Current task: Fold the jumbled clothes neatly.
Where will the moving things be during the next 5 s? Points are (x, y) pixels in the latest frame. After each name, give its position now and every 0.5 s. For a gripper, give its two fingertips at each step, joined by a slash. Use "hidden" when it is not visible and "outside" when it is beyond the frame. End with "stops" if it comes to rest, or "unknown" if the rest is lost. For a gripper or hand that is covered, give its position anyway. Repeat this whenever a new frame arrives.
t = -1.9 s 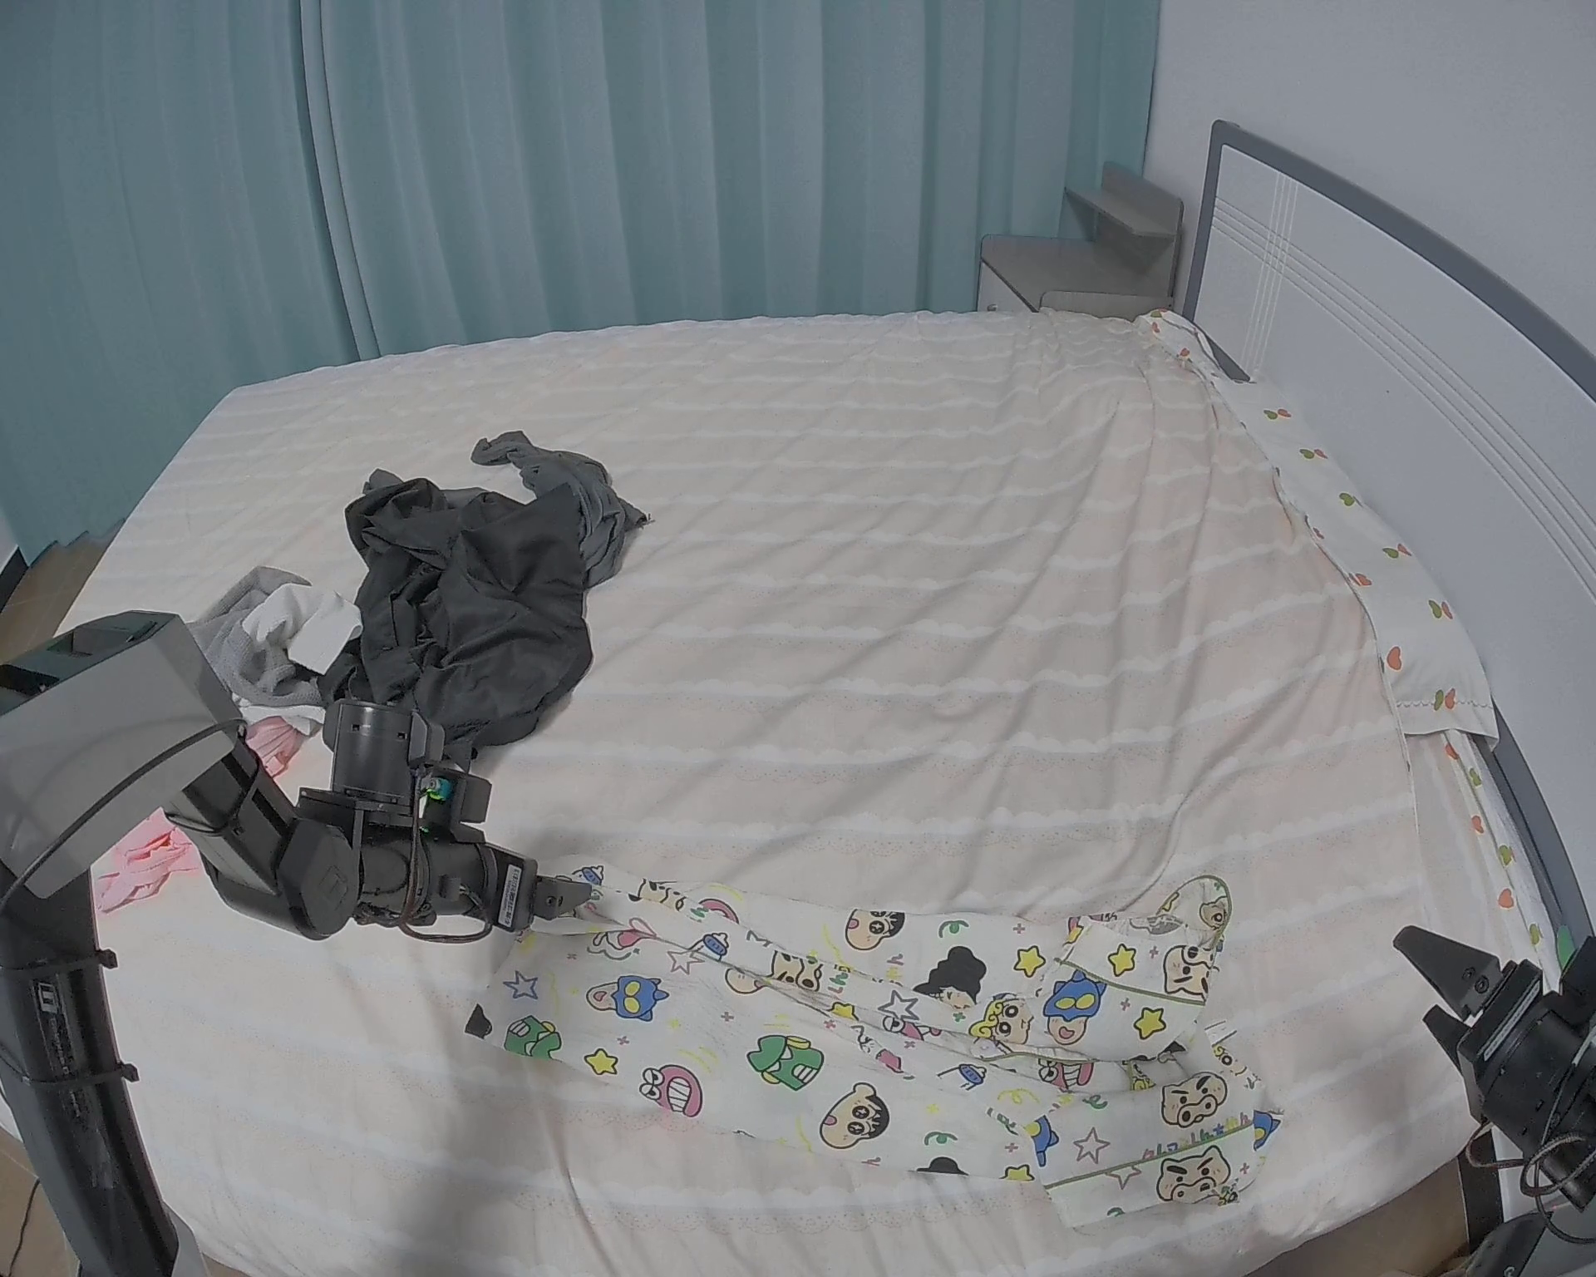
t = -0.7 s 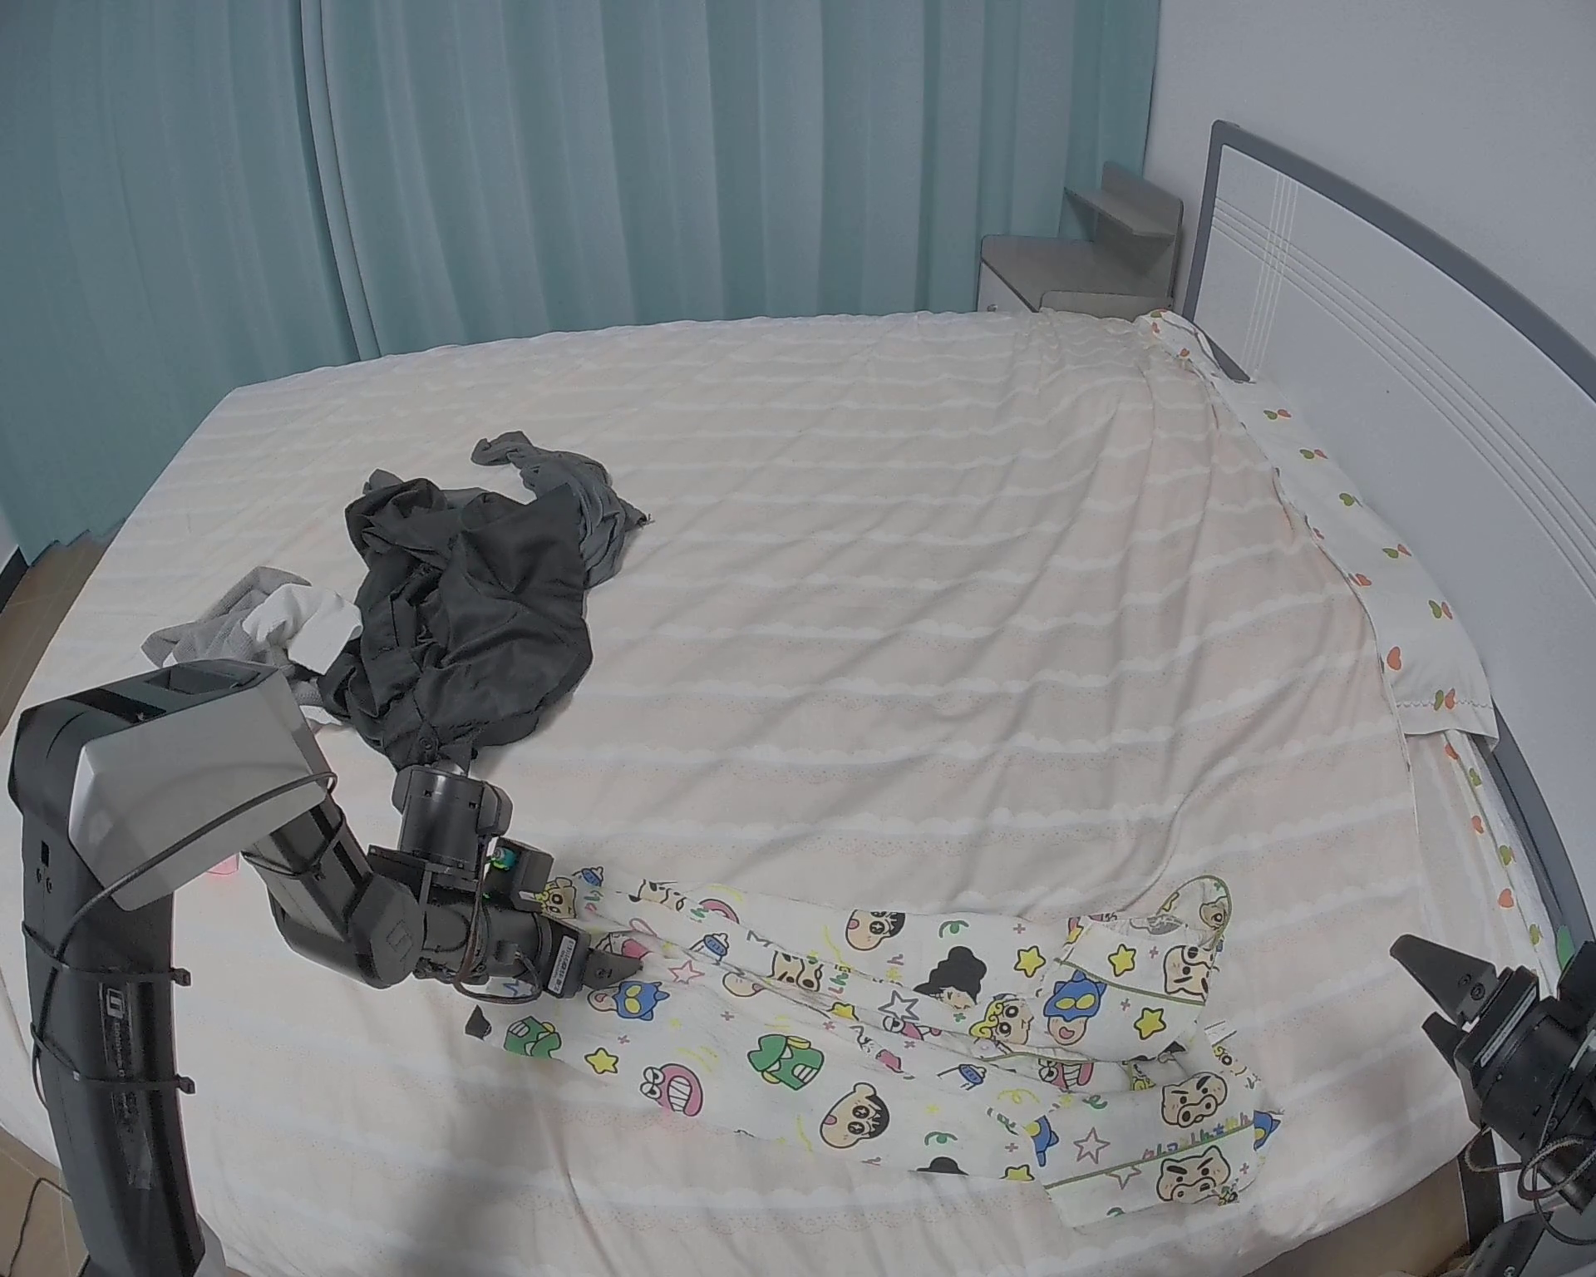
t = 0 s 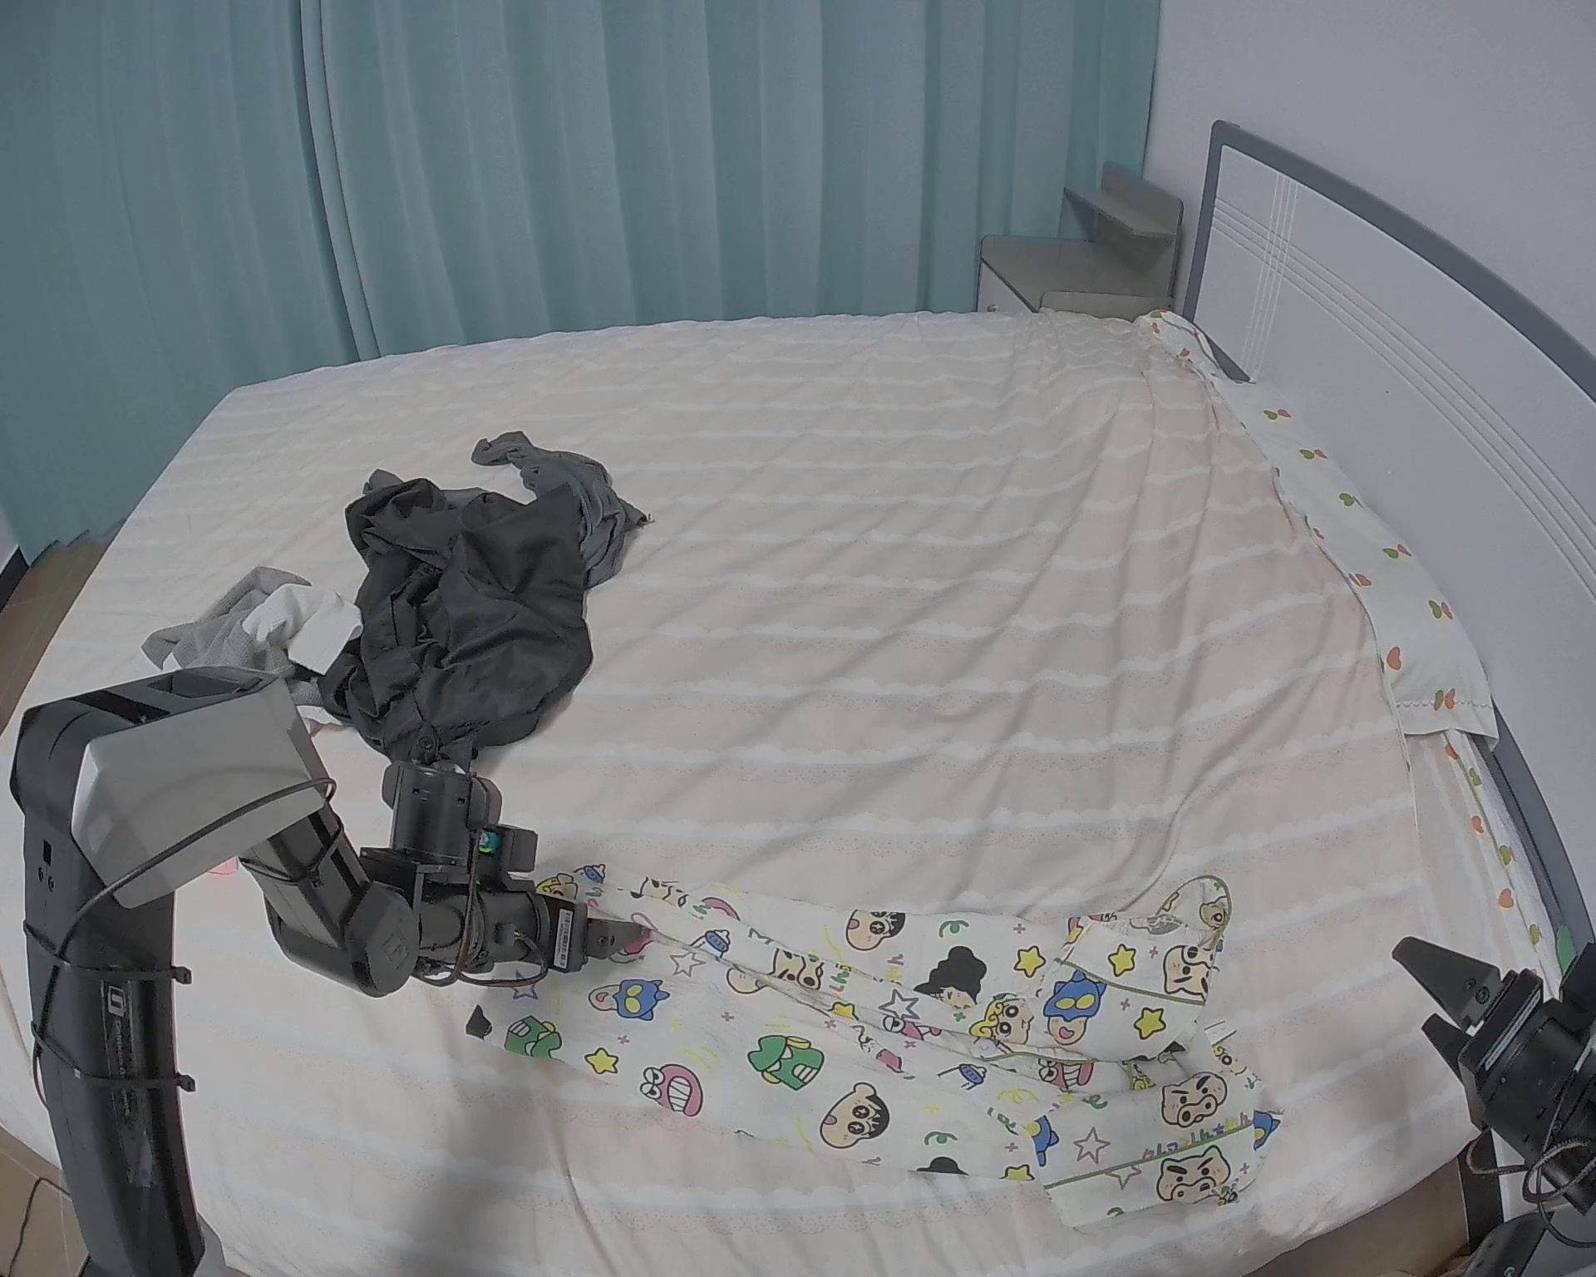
white cartoon-print pajama top: (903, 1033) (903, 1033) (903, 1033) (901, 1033) (896, 1030) (868, 1022) (806, 1007) (728, 990) (649, 973) (682, 976) (732, 983)
robot's left gripper: (535, 897)/(630, 920) (533, 883)/(627, 898) (531, 880)/(625, 895) (562, 907)/(640, 925) (594, 917)/(600, 918) (538, 892)/(544, 893) (455, 870)/(461, 870) (315, 840)/(320, 840) (277, 818)/(282, 817) (474, 813)/(482, 814) (764, 829)/(774, 829)

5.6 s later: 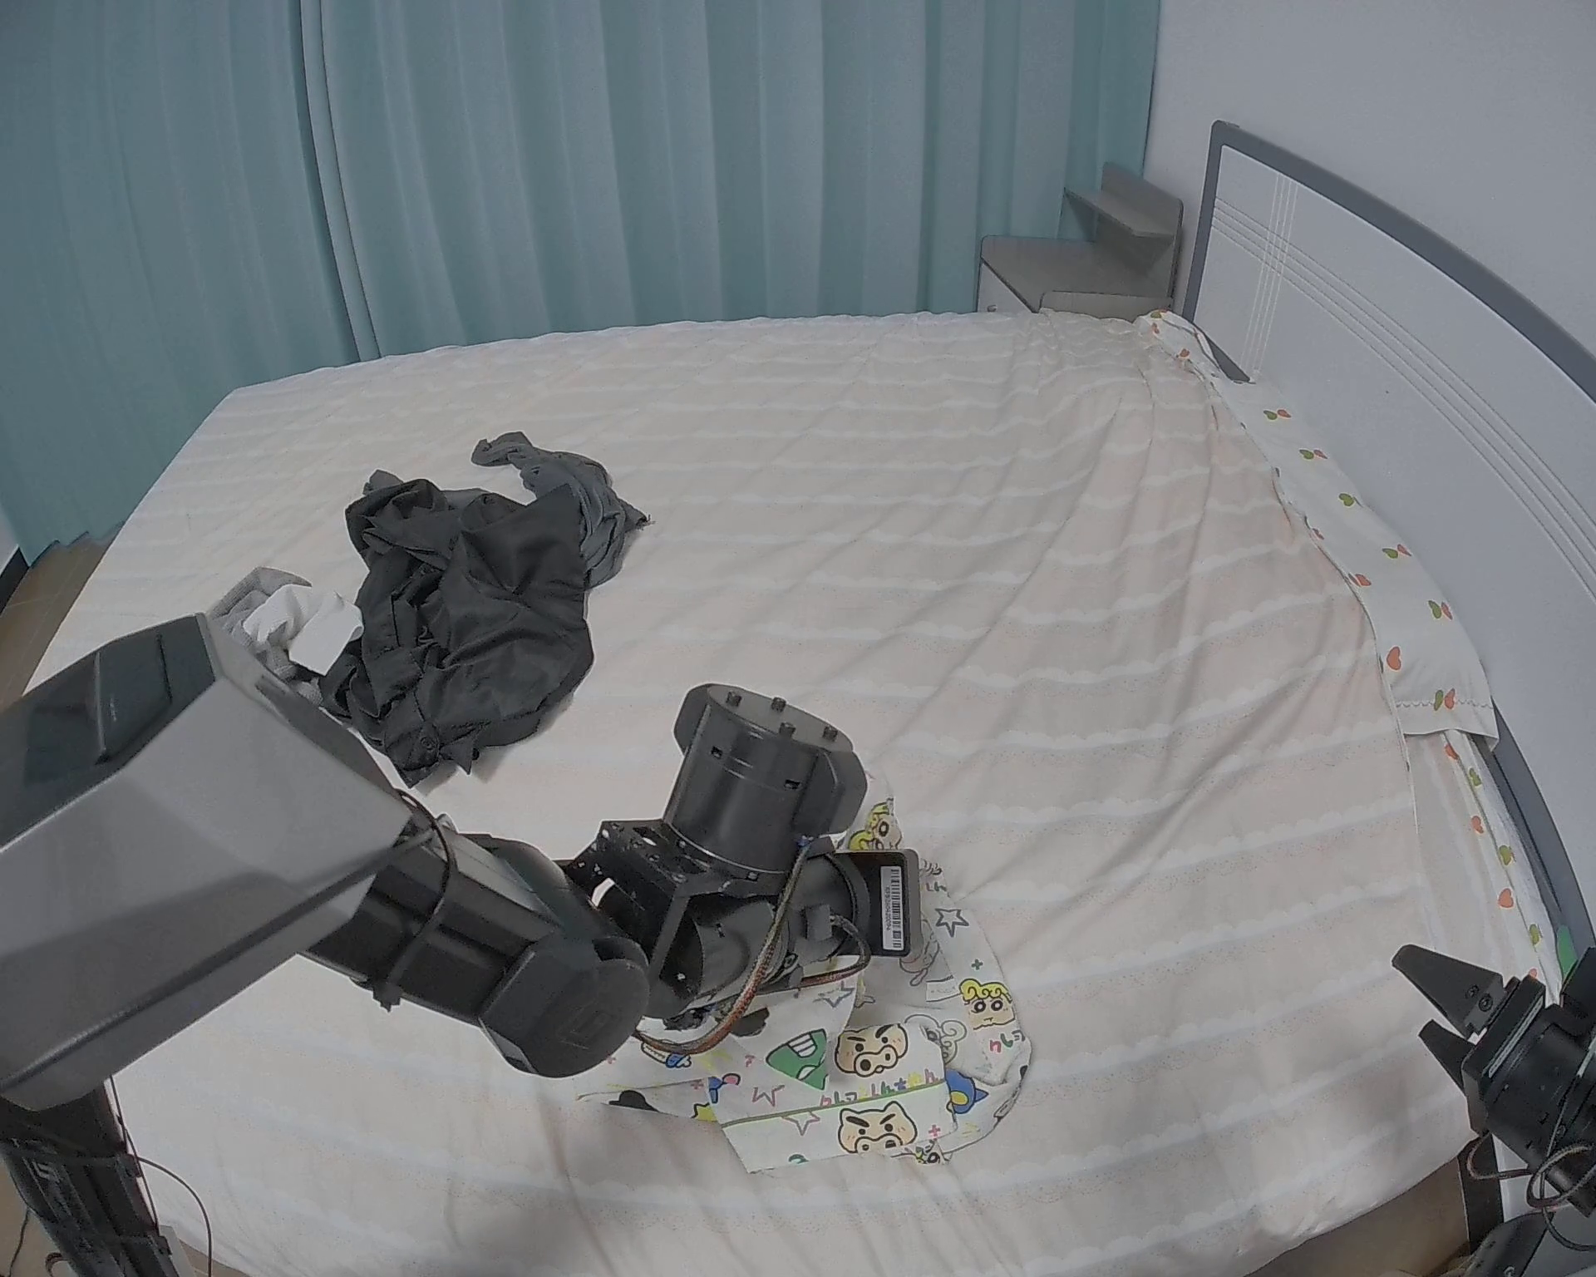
white cartoon-print pajama top: (788, 990) (806, 997) (808, 998) (808, 998) (808, 998) (808, 998) (806, 986) (803, 968) (803, 938) stops
robot's left gripper: (864, 865)/(901, 864) (821, 818)/(966, 810) (591, 949)/(716, 934) (491, 1097)/(557, 1052) (498, 1129)/(553, 1075) (500, 1136)/(555, 1080) stops
robot's right gripper: (1409, 942)/(1428, 1018) (1404, 947)/(1424, 1020) (1334, 987)/(1375, 1031) (1096, 951)/(1181, 992) (944, 960)/(1042, 986) (924, 987)/(1023, 1006) (917, 986)/(1022, 996) (897, 1000)/(1004, 1007) (893, 960)/(1001, 971) (944, 974)/(950, 975) (984, 979)/(988, 979)

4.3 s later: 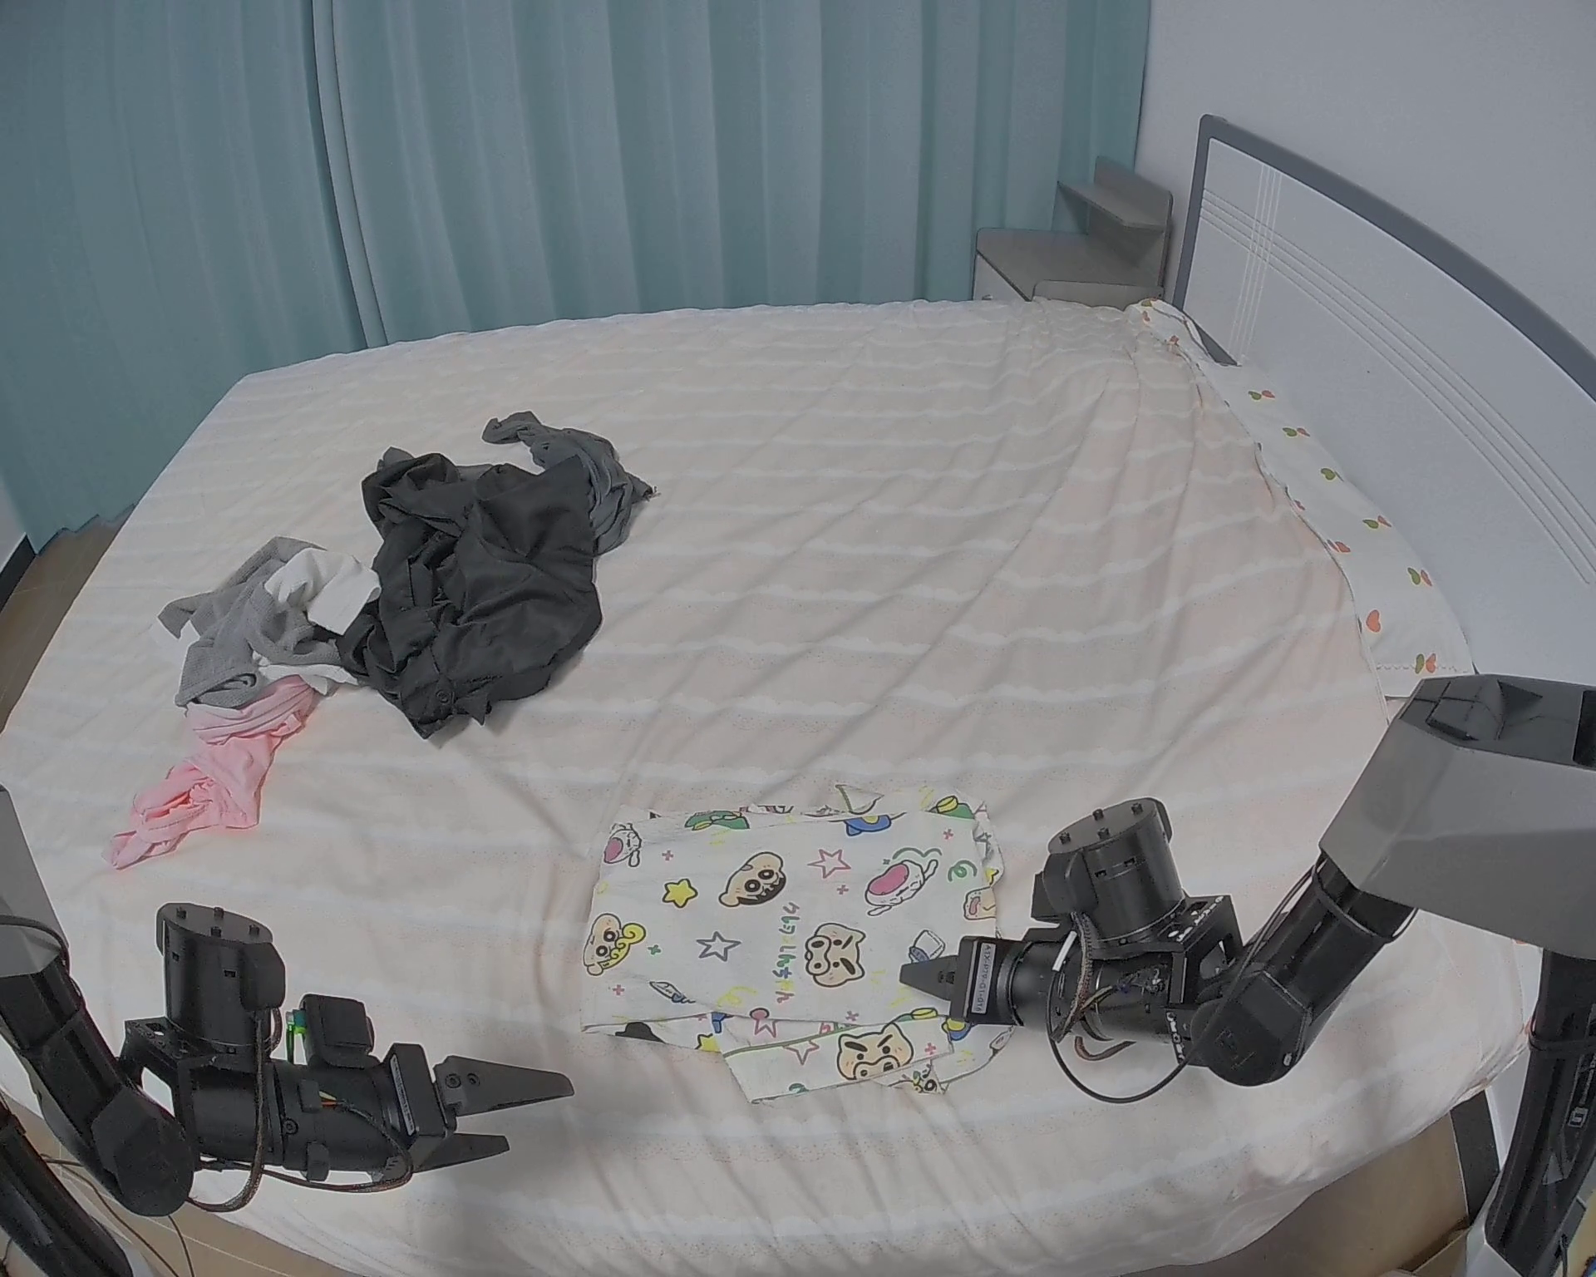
robot's left gripper: (504, 1141)/(561, 1087) (504, 1142)/(563, 1089) (505, 1143)/(563, 1089) (505, 1143)/(563, 1090) (506, 1143)/(565, 1090) (508, 1144)/(567, 1090) (508, 1145)/(567, 1092) (508, 1145)/(567, 1092) (507, 1144)/(567, 1091) (484, 982)/(565, 933) (591, 932)/(682, 899)
robot's right gripper: (909, 961)/(973, 969) (961, 977)/(965, 977) (1008, 1000)/(1012, 1001) (1009, 1021)/(1020, 1022) (959, 866)/(1057, 894) (935, 804)/(1024, 845) (932, 833)/(954, 843) (965, 810)/(969, 811) (973, 801)/(1006, 817) (974, 846)/(1059, 884) (957, 888)/(1044, 917)

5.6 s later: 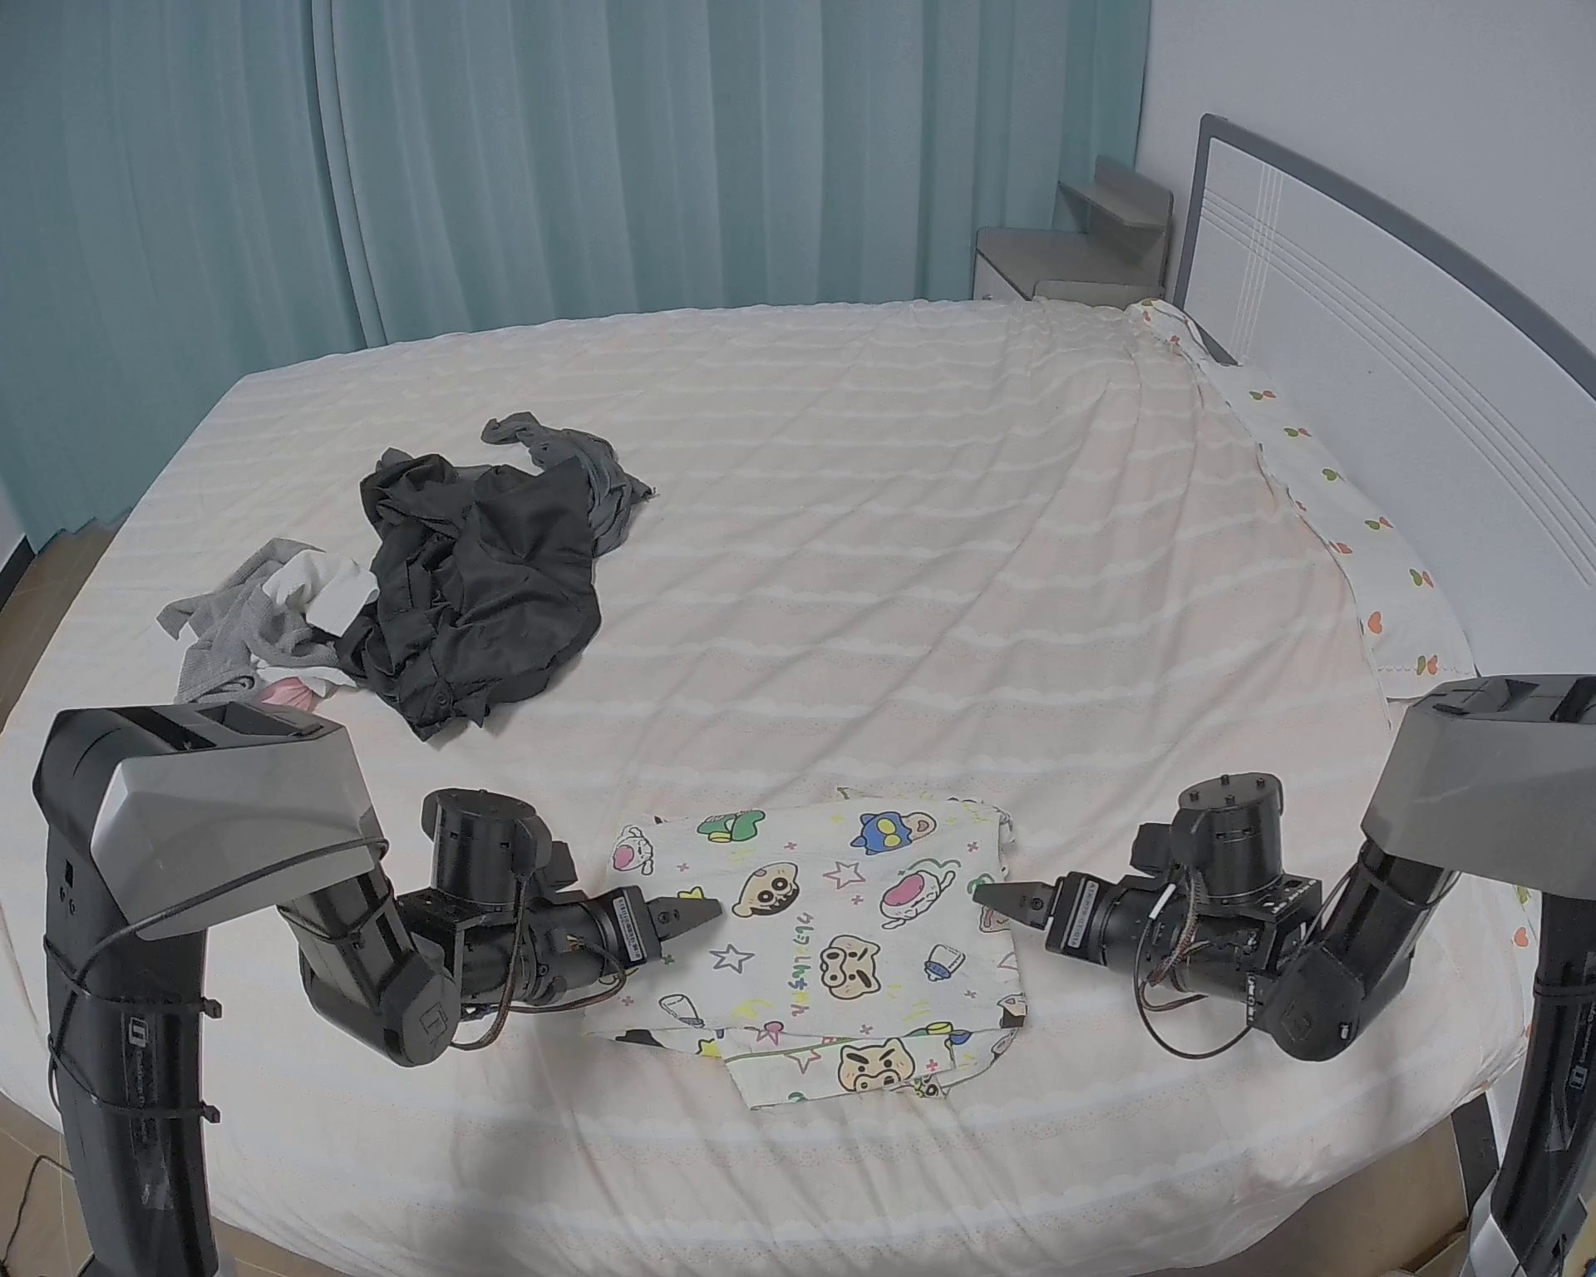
white cartoon-print pajama top: (813, 940) (783, 936) (713, 920) (514, 904) (370, 906) (328, 921) stops
robot's left gripper: (638, 931)/(708, 905) (653, 920)/(658, 918) (529, 866)/(534, 863) (335, 882)/(338, 879) (193, 918)/(196, 914) (188, 967)/(190, 962) (163, 997)/(198, 927) (94, 883)/(124, 803) (197, 745)/(245, 677) (290, 807)/(343, 780) (215, 1022)/(304, 1082)
robot's right gripper: (983, 878)/(1067, 907) (1086, 861)/(1162, 898) (1099, 863)/(1174, 901) (1106, 869)/(1181, 908) (1138, 858)/(1210, 900) (1157, 859)/(1228, 901) (1180, 852)/(1249, 896) (1259, 831)/(1318, 876) (1372, 773)/(1422, 829) (1465, 918)/(1518, 932) (1529, 990)/(1589, 961)

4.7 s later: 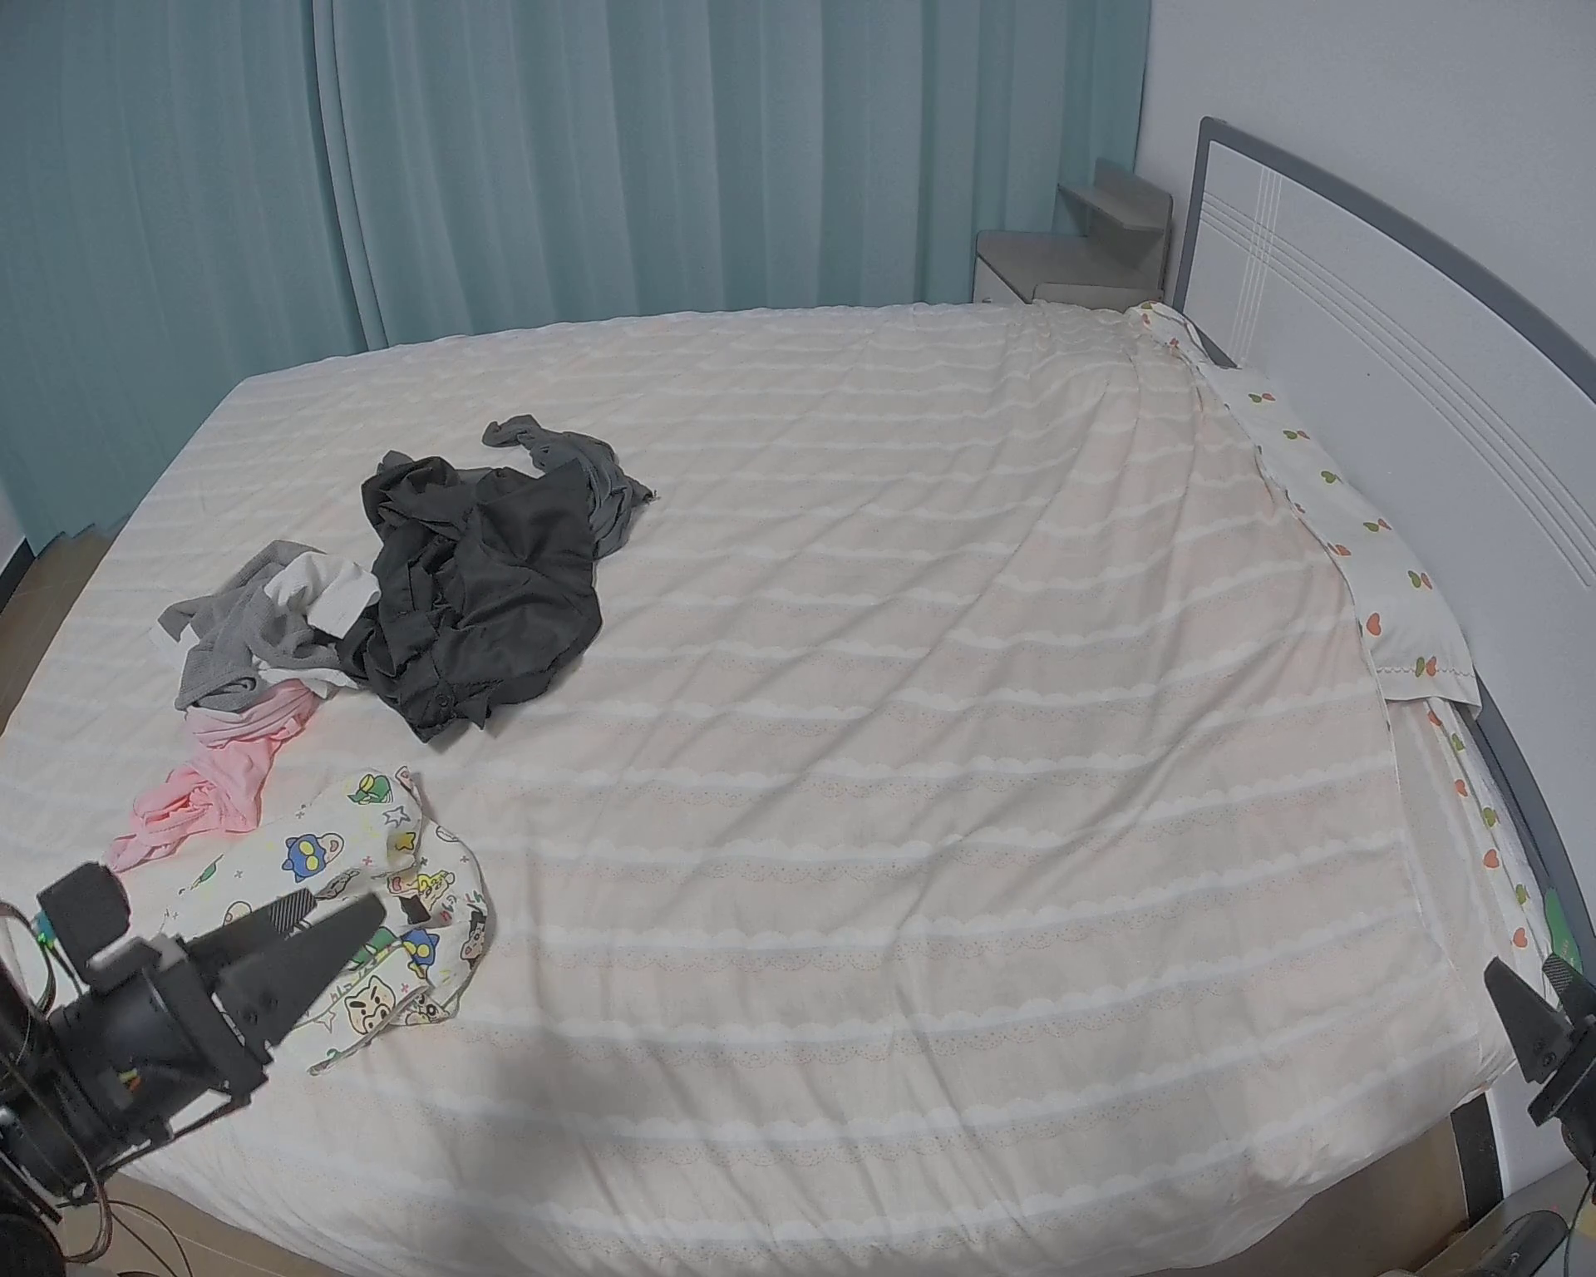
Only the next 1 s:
robot's left gripper: (295, 907)/(356, 923) (124, 1019)/(213, 1072) (108, 1064)/(216, 1155)
robot's right gripper: (1503, 954)/(1555, 952) (1522, 1018)/(1591, 976) (1520, 1035)/outside

